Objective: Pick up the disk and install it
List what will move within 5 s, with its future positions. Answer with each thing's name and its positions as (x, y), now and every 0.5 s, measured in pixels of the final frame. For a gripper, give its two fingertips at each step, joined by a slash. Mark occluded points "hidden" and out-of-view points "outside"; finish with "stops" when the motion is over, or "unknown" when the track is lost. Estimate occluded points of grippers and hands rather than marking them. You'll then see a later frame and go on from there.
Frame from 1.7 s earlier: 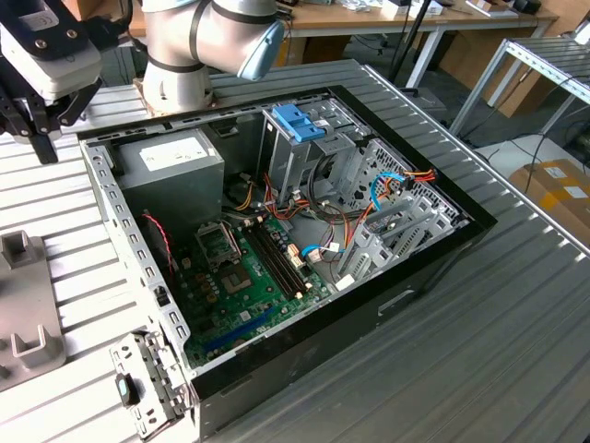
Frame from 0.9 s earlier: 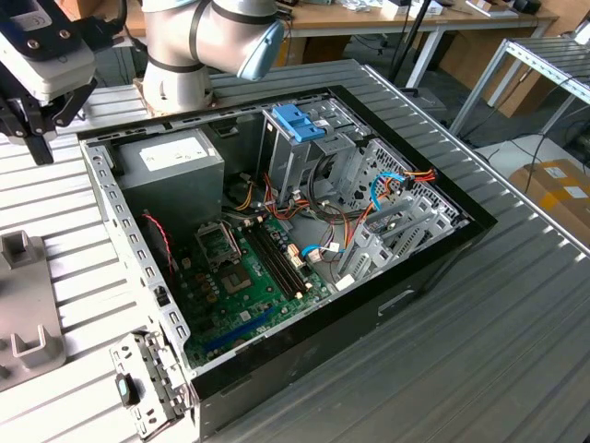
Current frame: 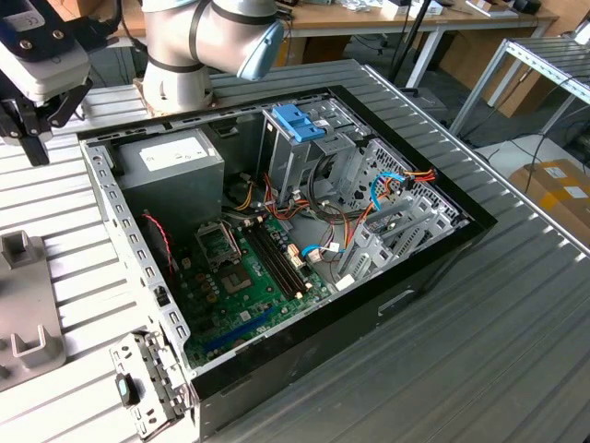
gripper: (48, 166)/(47, 166) (45, 166)/(45, 166) (42, 167)/(42, 167) (38, 168)/(38, 168) (35, 169)/(34, 169) (31, 169)/(31, 169) (29, 170)/(28, 170) (26, 170)/(25, 171) (23, 171)/(22, 171) (19, 172)/(19, 172) (17, 172)/(16, 173)

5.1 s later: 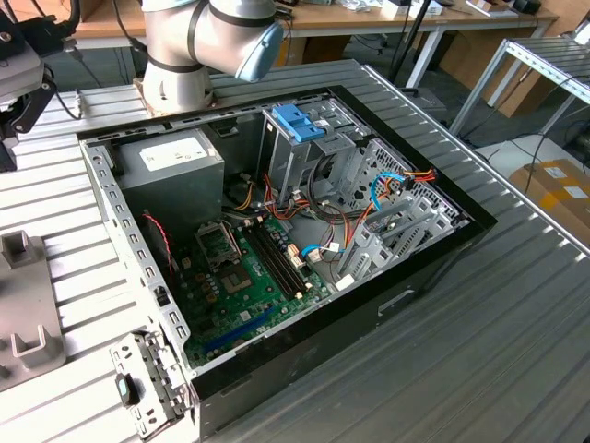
gripper: (16, 173)/(16, 173) (13, 173)/(13, 173) (10, 174)/(10, 174) (7, 175)/(7, 175) (4, 175)/(4, 175) (1, 176)/(0, 176) outside outside outside outside outside

